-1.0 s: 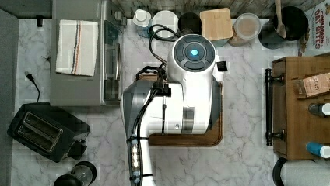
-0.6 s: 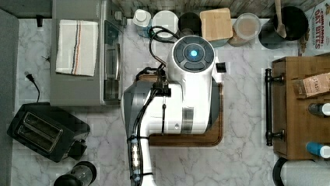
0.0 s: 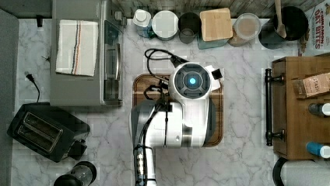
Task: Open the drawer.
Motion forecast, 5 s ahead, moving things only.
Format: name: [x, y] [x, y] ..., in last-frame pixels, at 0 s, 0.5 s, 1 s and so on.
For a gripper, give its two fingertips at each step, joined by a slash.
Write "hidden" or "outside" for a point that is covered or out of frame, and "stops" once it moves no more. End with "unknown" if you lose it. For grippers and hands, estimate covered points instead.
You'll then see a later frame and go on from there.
robot gripper: [197, 92]/[175, 99] [223, 99]/[204, 111] [259, 104]/[243, 119] [277, 103]/[261, 118] [279, 97]/[263, 112] [282, 98]/[265, 113] [282, 102]/[266, 116] [278, 106]/[263, 120] [276, 109]/[262, 122] [276, 110]/[263, 122] [271, 114]/[266, 119]

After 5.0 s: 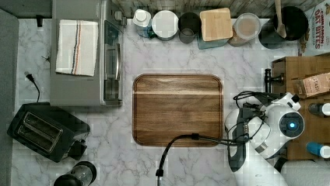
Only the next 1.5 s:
wooden drawer with black handle: [309, 107] [288, 107] [271, 107] [259, 106]
robot gripper: [271, 114]/[266, 119] [250, 117]/[244, 122] [232, 118]/[227, 123] [220, 117]/[215, 121]

